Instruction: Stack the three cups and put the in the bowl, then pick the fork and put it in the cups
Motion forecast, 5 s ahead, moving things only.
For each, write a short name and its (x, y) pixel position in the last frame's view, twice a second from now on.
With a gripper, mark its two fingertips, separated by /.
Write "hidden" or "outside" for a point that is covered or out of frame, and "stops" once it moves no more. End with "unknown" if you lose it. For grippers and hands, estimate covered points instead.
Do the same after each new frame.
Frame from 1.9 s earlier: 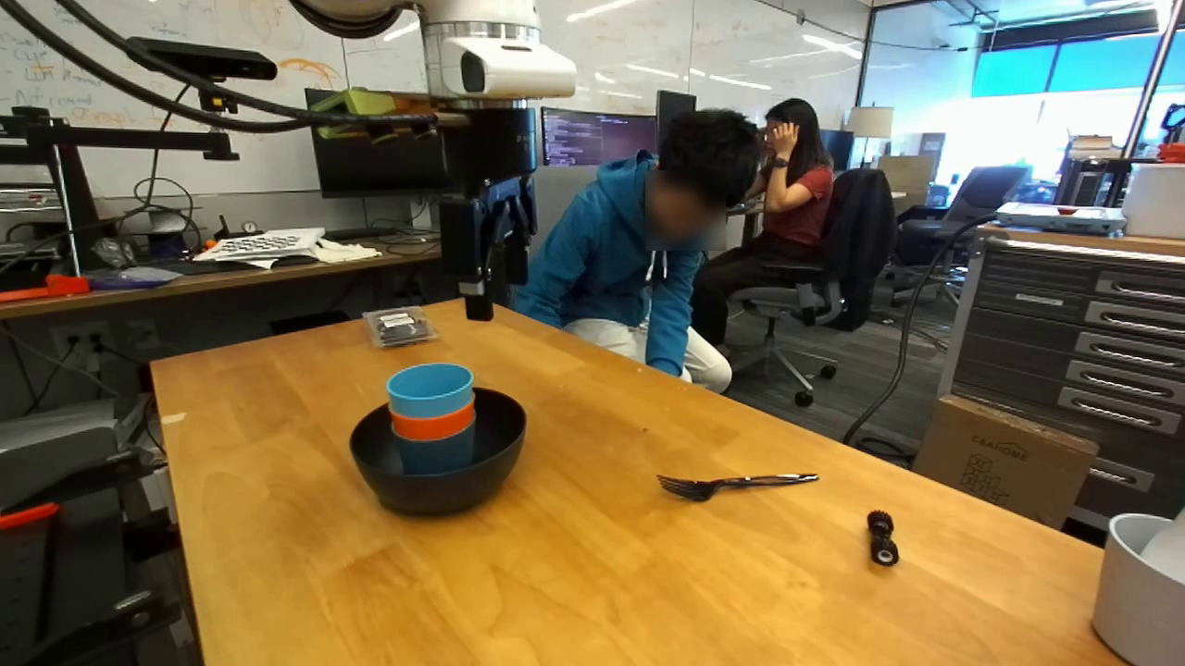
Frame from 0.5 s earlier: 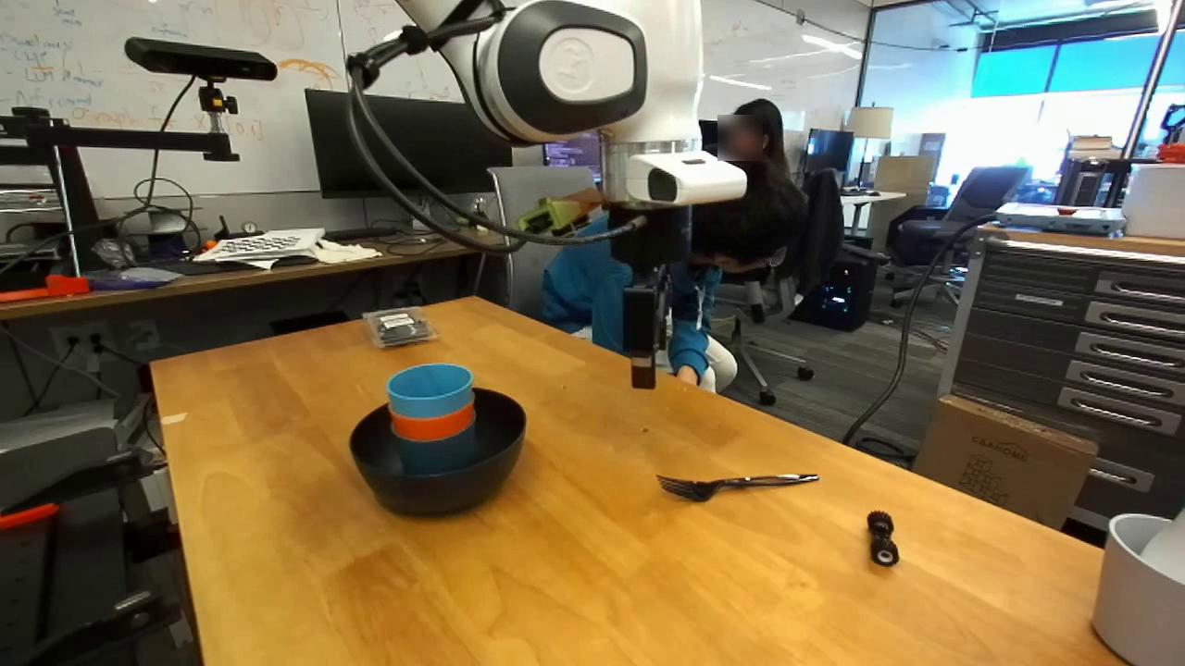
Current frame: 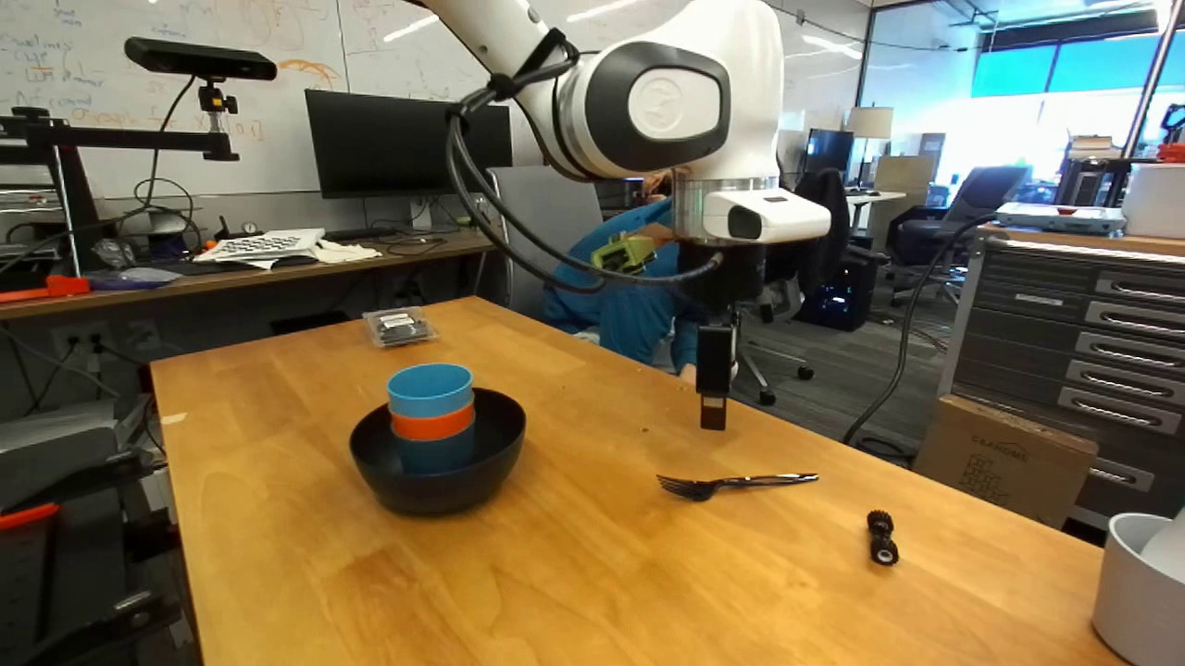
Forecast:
black plastic fork: (729, 485) (729, 485) (729, 485) (730, 485) (734, 480) (741, 444) (715, 371) (635, 342) (562, 344) (518, 352) (507, 296)
gripper: (715, 430)/(719, 392) (732, 492)/(734, 449) (733, 507)/(734, 473) (728, 494)/(728, 486) (730, 495)/(730, 490) (741, 455)/(742, 449) (712, 375)/(712, 371) (636, 343)/(636, 339) (567, 337)/(565, 332) (527, 361)/(525, 356) (512, 304)/(511, 298)

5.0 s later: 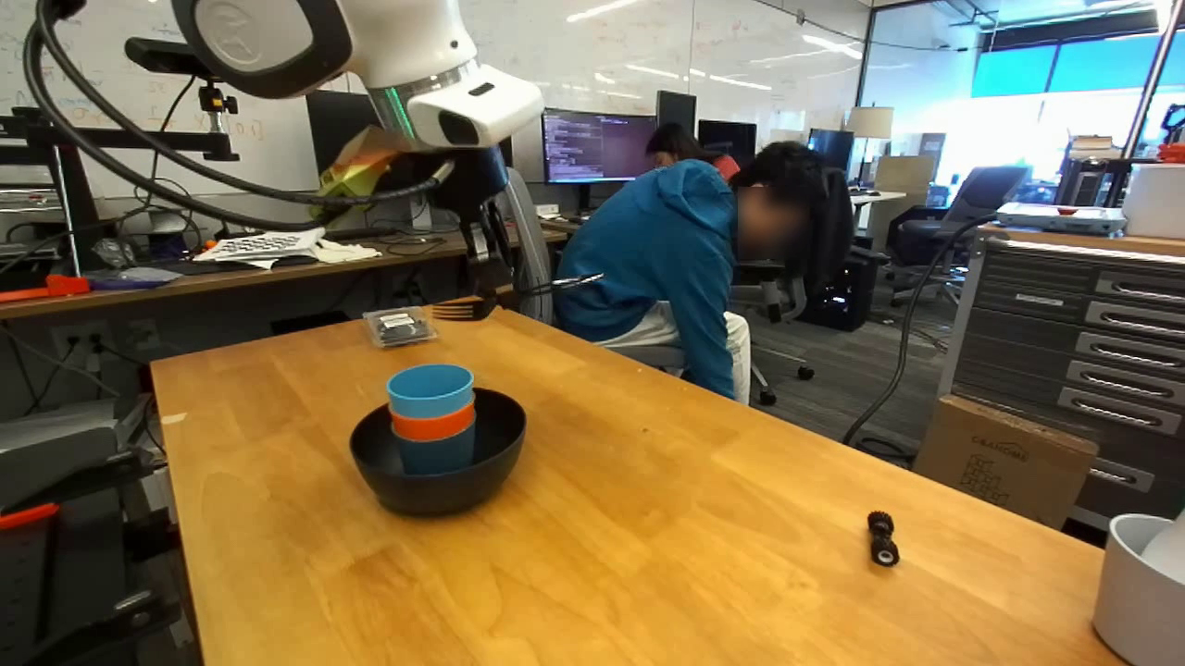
black plastic fork: (507, 296) (544, 230) (528, 210) (486, 258) (459, 312) (459, 334) (459, 344) (458, 349) stops
gripper: (512, 304)/(511, 298) (537, 244)/(535, 238) (536, 208)/(532, 202) (481, 278)/(478, 271) (468, 321)/(464, 313) (464, 349)/(459, 340) (462, 353)/(457, 345) (469, 356)/(458, 337) (477, 374)/(447, 318) (447, 403)/(426, 335) (465, 328)/(453, 262)

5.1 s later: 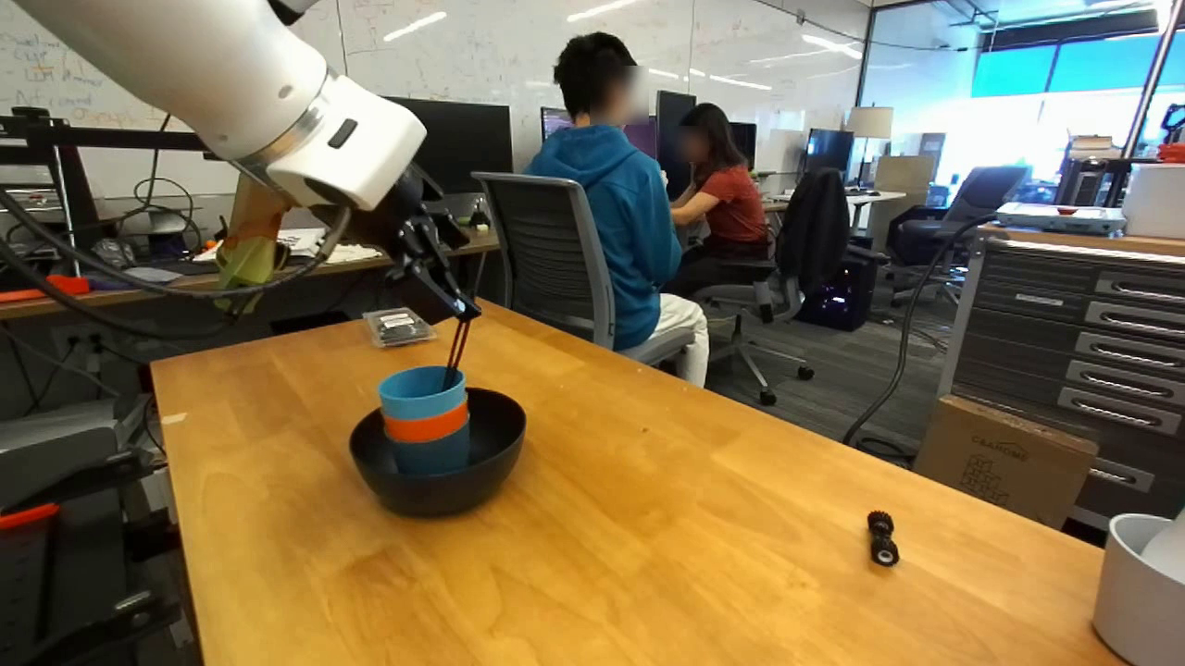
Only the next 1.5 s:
gripper: (470, 315)/(459, 249) (459, 336)/(455, 273) (427, 382)/(432, 324) (405, 279)/(413, 237)

